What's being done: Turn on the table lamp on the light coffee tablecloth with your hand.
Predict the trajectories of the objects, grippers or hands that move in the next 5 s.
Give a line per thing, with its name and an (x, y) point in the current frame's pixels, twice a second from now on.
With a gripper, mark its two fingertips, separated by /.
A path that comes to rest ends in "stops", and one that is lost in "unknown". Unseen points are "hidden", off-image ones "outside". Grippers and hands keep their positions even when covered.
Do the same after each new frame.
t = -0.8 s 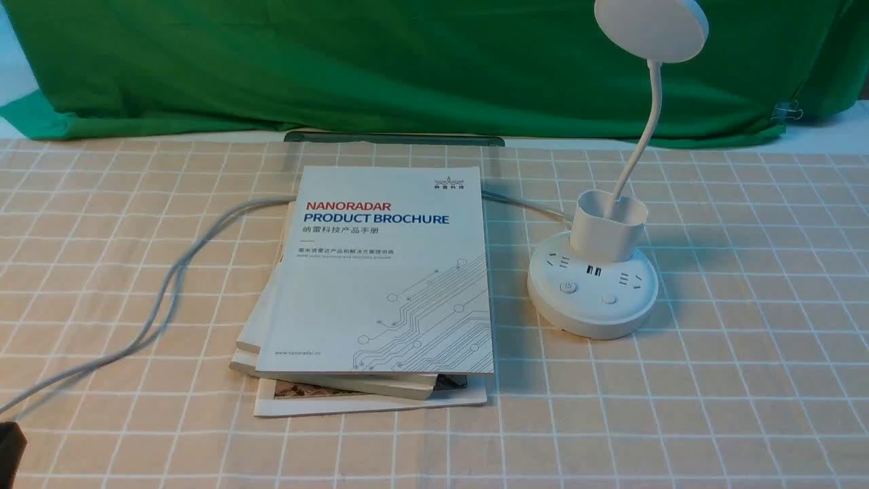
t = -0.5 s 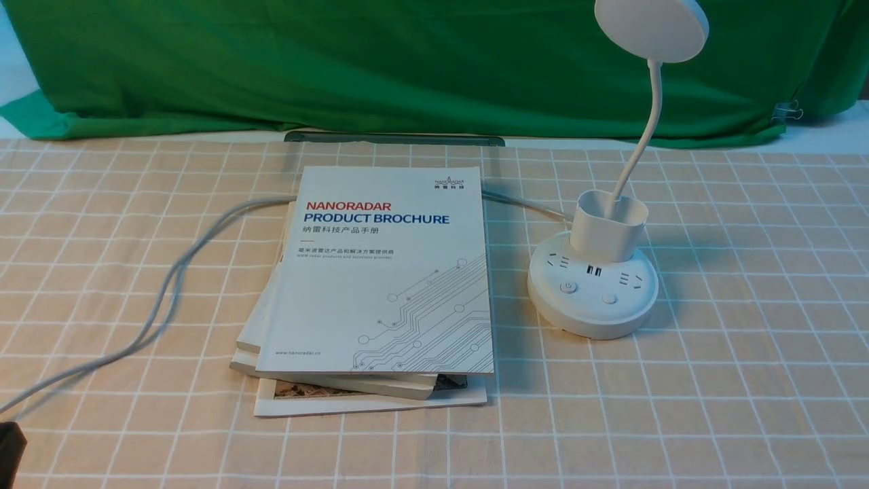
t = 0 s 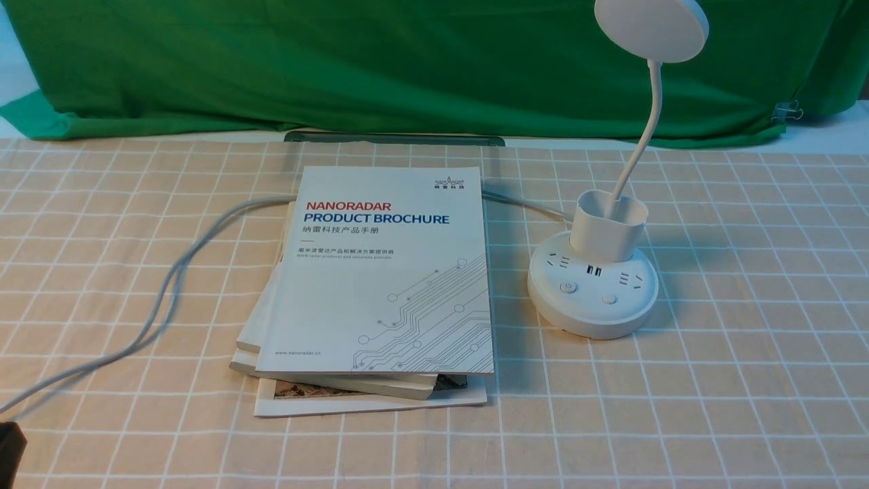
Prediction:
robot's right gripper: outside outside outside outside outside (710, 269)/(712, 267) (644, 293)/(646, 292) (626, 287)/(628, 286) (608, 290)/(611, 288) (609, 292)/(611, 290) (605, 300)/(608, 299)

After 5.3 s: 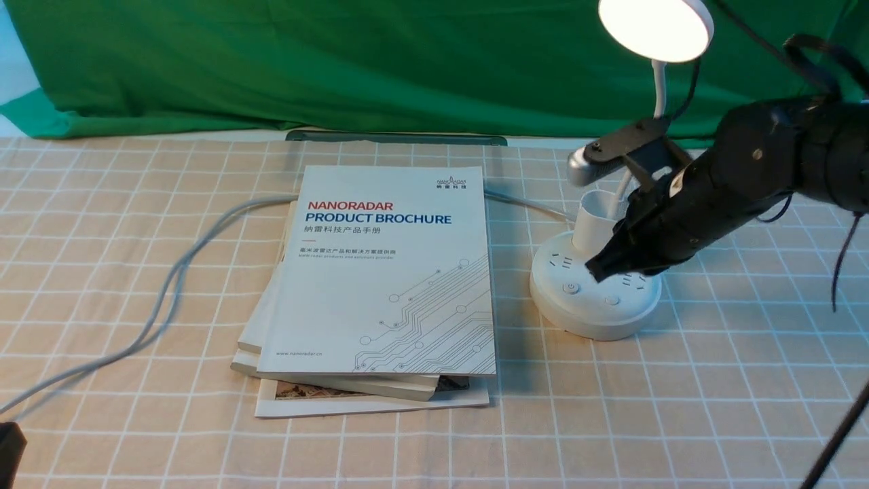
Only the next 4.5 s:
robot's right gripper: (615, 264)/(618, 262) (690, 228)/(694, 226) outside outside outside outside outside stops

